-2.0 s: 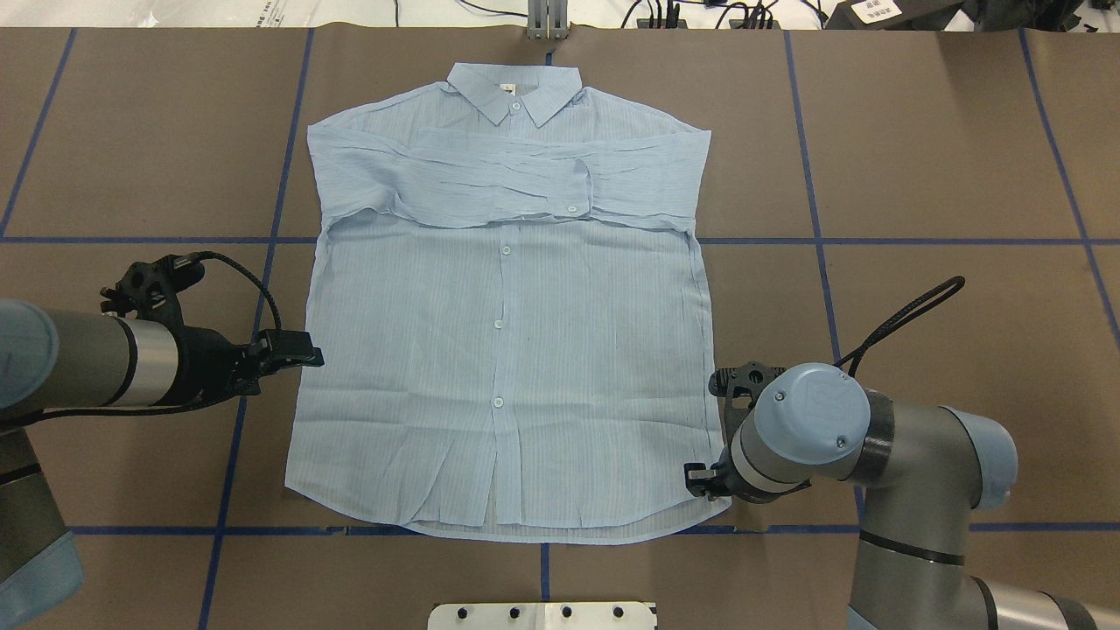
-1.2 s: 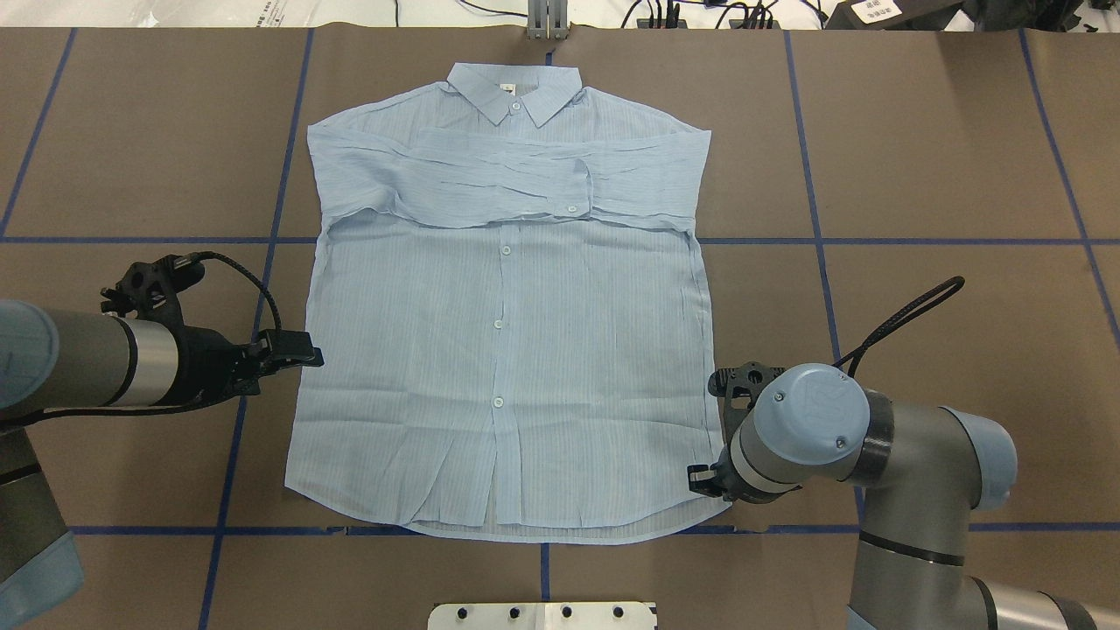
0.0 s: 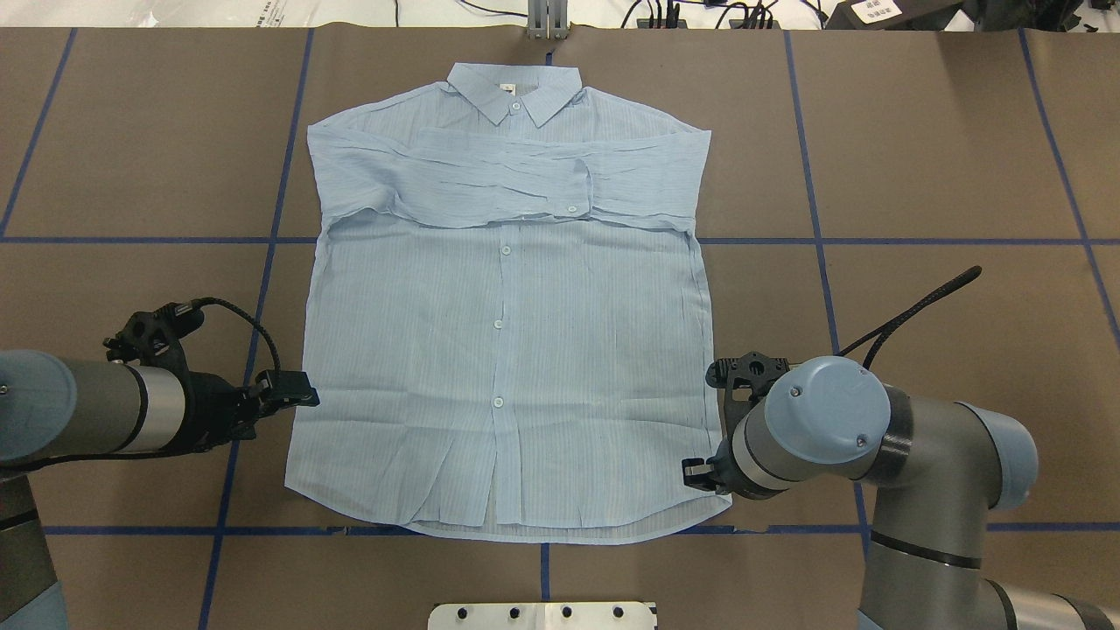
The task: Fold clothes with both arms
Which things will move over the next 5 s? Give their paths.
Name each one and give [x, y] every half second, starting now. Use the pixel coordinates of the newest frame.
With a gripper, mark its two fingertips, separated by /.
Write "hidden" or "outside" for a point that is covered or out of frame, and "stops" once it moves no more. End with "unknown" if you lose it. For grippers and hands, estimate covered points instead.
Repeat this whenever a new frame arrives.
robot's left gripper: [256, 424]/[314, 395] [265, 434]/[323, 405] [266, 435]/[324, 405] [266, 434]/[325, 405] [267, 434]/[325, 404] [267, 434]/[325, 404] [267, 434]/[325, 404] [267, 434]/[325, 405] [266, 437]/[324, 407] [288, 480]/[349, 449] [300, 482]/[362, 454]
robot's right gripper: [720, 486]/[720, 486] [718, 485]/[737, 484] [701, 485]/[761, 484] [700, 488]/[767, 487] [702, 493]/[758, 492] [710, 496]/[748, 495] [718, 500]/[735, 500] [721, 499]/[726, 499] [719, 493]/[719, 493] [710, 483]/[710, 483] [710, 478]/[710, 478]

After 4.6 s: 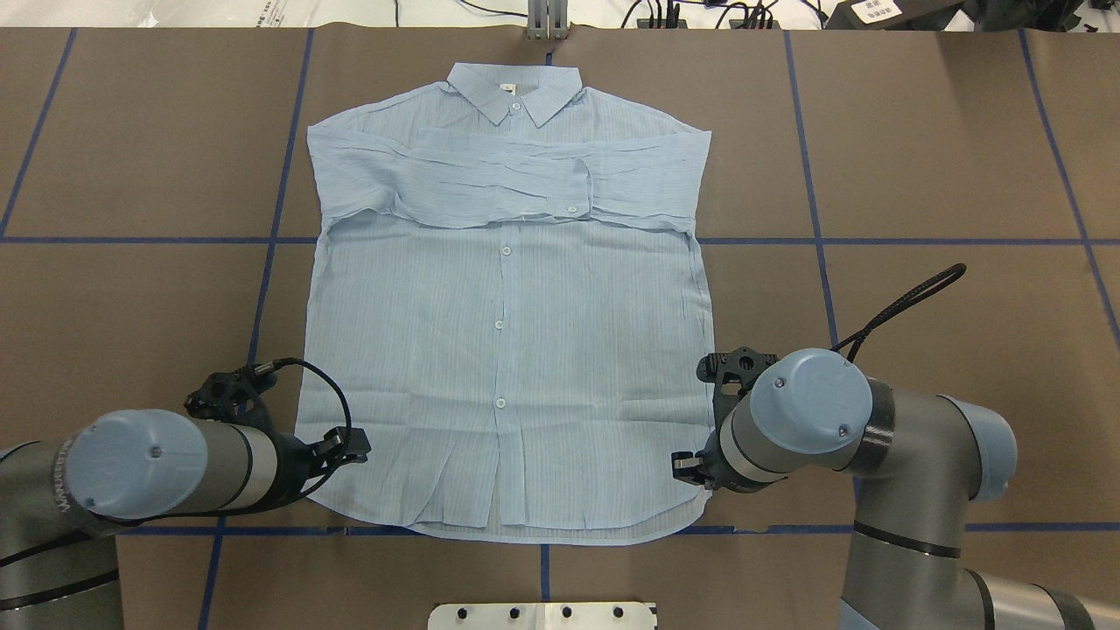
light blue button-up shirt: [509, 313] [509, 313] [509, 313] [509, 313] [509, 313] [509, 313] [505, 310] [502, 305] [502, 291] [502, 277] [502, 262]
robot's left gripper: [298, 484]/[359, 453] [293, 478]/[355, 454] [271, 476]/[335, 461] [281, 477]/[334, 465] [291, 476]/[326, 469] [309, 470]/[309, 469] [294, 477]/[294, 477] [270, 466]/[270, 466] [261, 436]/[261, 436] [259, 423]/[259, 423] [261, 394]/[262, 394]
robot's right gripper: [709, 481]/[710, 481] [709, 478]/[710, 478] [709, 478]/[709, 478] [710, 477]/[710, 477] [710, 474]/[710, 474] [709, 471]/[710, 471] [706, 460]/[706, 460] [716, 428]/[717, 428] [725, 404]/[726, 404] [736, 382]/[736, 382] [734, 356]/[734, 356]

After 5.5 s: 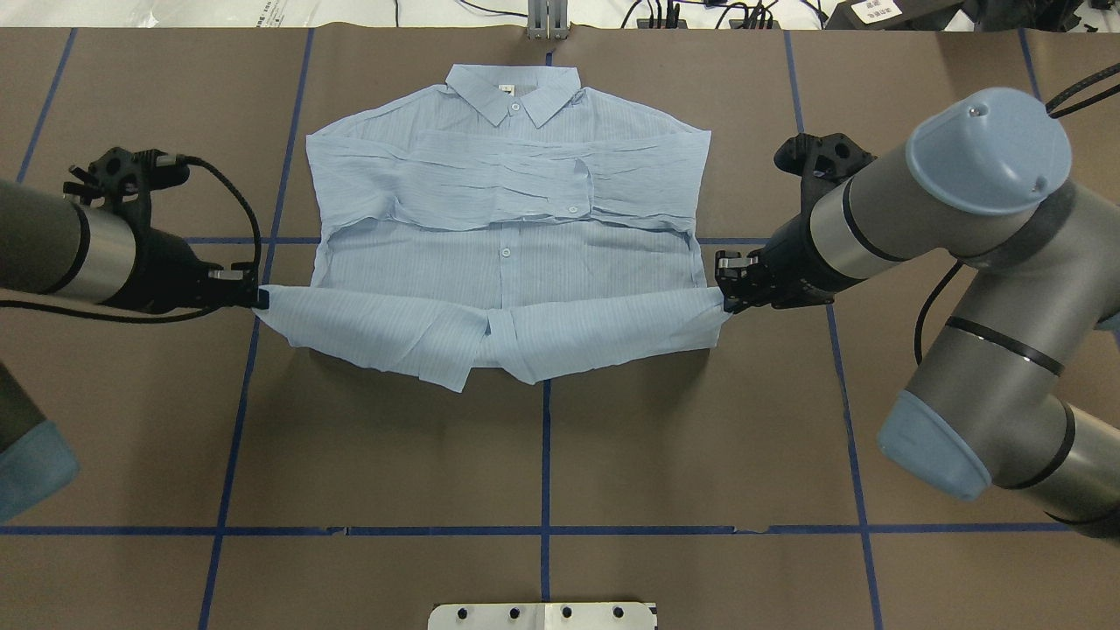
light blue button-up shirt: [506, 229] [506, 208] [502, 197] [503, 187] [505, 178] stops
robot's left gripper: [265, 299]/[266, 299] [276, 194]/[277, 193] [289, 122]/[289, 122] [302, 90]/[302, 90] [309, 81]/[309, 81] [335, 93]/[335, 92] [332, 92]/[336, 91] [297, 83]/[338, 68] [272, 84]/[325, 64] stops
robot's right gripper: [728, 304]/[729, 304] [728, 227]/[728, 227] [707, 153]/[707, 153] [686, 107]/[686, 107] [695, 107]/[696, 107] [708, 100]/[709, 100] [694, 97]/[699, 98] [672, 94]/[723, 111] [672, 170]/[730, 186] [661, 226]/[715, 238] [680, 243]/[702, 248]

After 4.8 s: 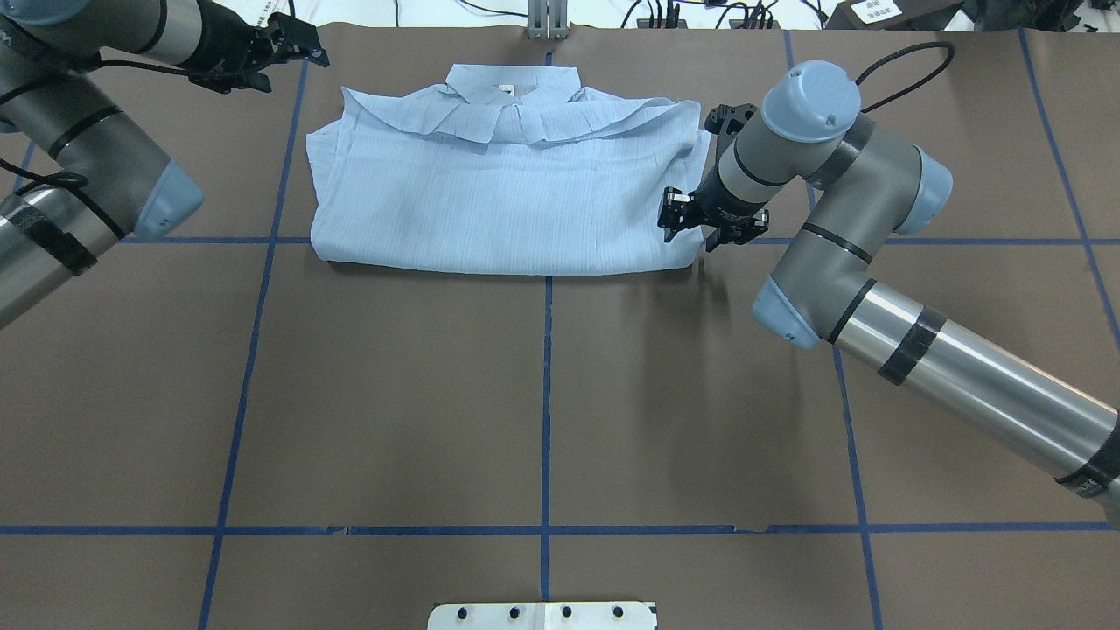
light blue button-up shirt: [507, 178] [510, 179] [526, 189] [591, 246] [657, 327] [684, 387] [690, 419] stops
robot's left gripper: [272, 83]/[325, 61] [272, 83]/[325, 61] [271, 83]/[324, 60] [265, 88]/[318, 64] [265, 91]/[317, 66] [263, 101]/[314, 73] [275, 136]/[326, 109] [367, 260]/[420, 230] [430, 335]/[483, 313] [444, 343]/[490, 326] [454, 359]/[496, 344]
robot's right gripper: [666, 236]/[710, 246] [695, 248]/[695, 248] [719, 267]/[719, 267] [776, 336]/[776, 336] [829, 496]/[830, 496] outside [758, 612]/[817, 599] [734, 454]/[801, 453] [734, 409]/[800, 412] stops

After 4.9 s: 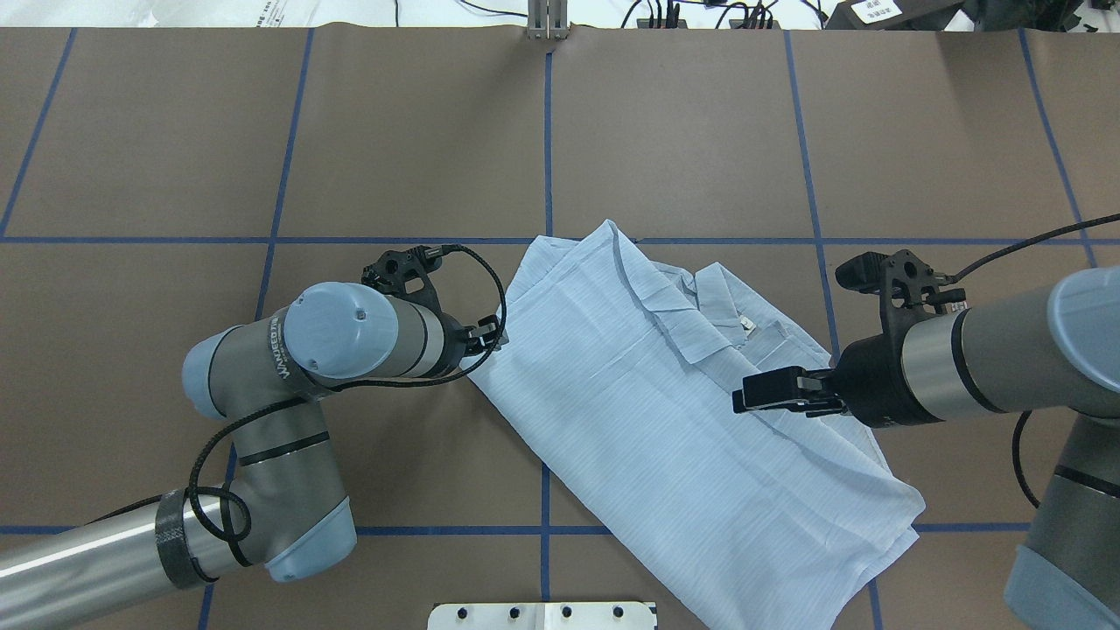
light blue button-up shirt: [691, 427] [691, 427] [691, 427] [686, 424] [667, 413] [645, 398] [595, 348] [574, 321] stops
robot's left gripper: [452, 357]/[496, 342] [462, 358]/[497, 346] [461, 358]/[495, 346] [465, 356]/[494, 346] [471, 329]/[472, 329] [445, 240]/[445, 240] [457, 152]/[458, 152] [468, 114]/[472, 113] [428, 119]/[481, 107] [366, 156]/[426, 143] [347, 174]/[408, 161]
robot's right gripper: [736, 403]/[802, 407] [736, 401]/[803, 405] [737, 400]/[803, 404] [736, 400]/[803, 404] [736, 399]/[802, 404] [736, 398]/[802, 403] [737, 388]/[803, 393] [740, 377]/[806, 383] [713, 372]/[778, 376] [659, 394]/[725, 390] [636, 430]/[700, 411]

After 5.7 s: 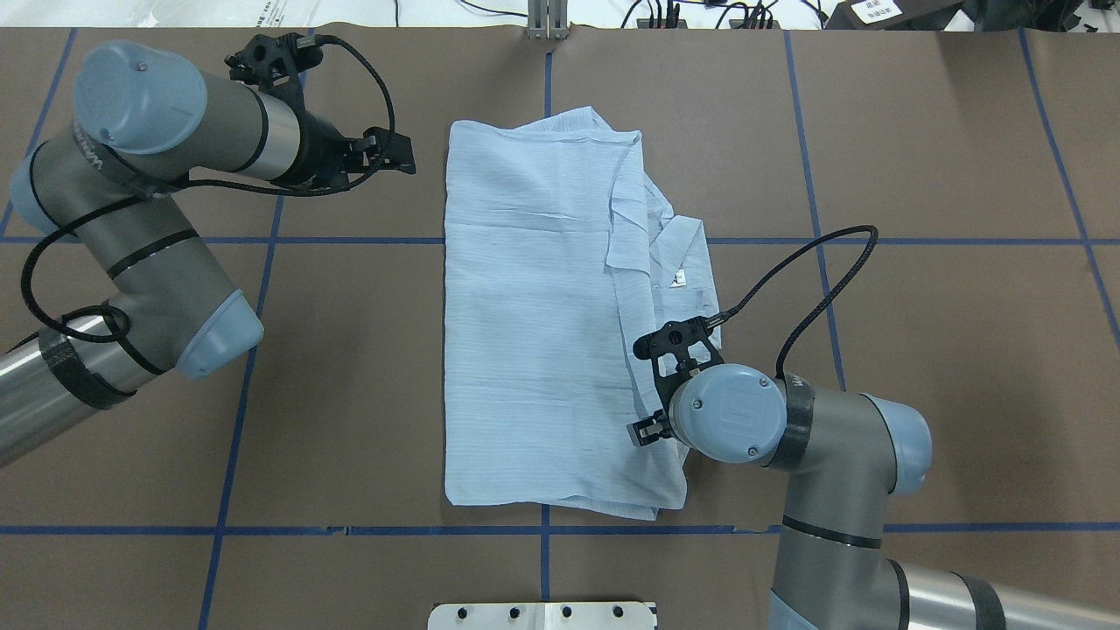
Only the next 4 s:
robot's left gripper: [351, 181]/[412, 166] [364, 189]/[424, 172] [372, 194]/[432, 176] [402, 245]/[462, 226] [433, 349]/[495, 325] [430, 442]/[492, 418] [436, 473]/[495, 452] [440, 480]/[494, 460] [440, 487]/[491, 469]
robot's right gripper: [654, 424]/[715, 401] [705, 391]/[764, 364] [737, 344]/[798, 317] [718, 334]/[782, 308] [711, 341]/[777, 318] [709, 347]/[775, 325] stops

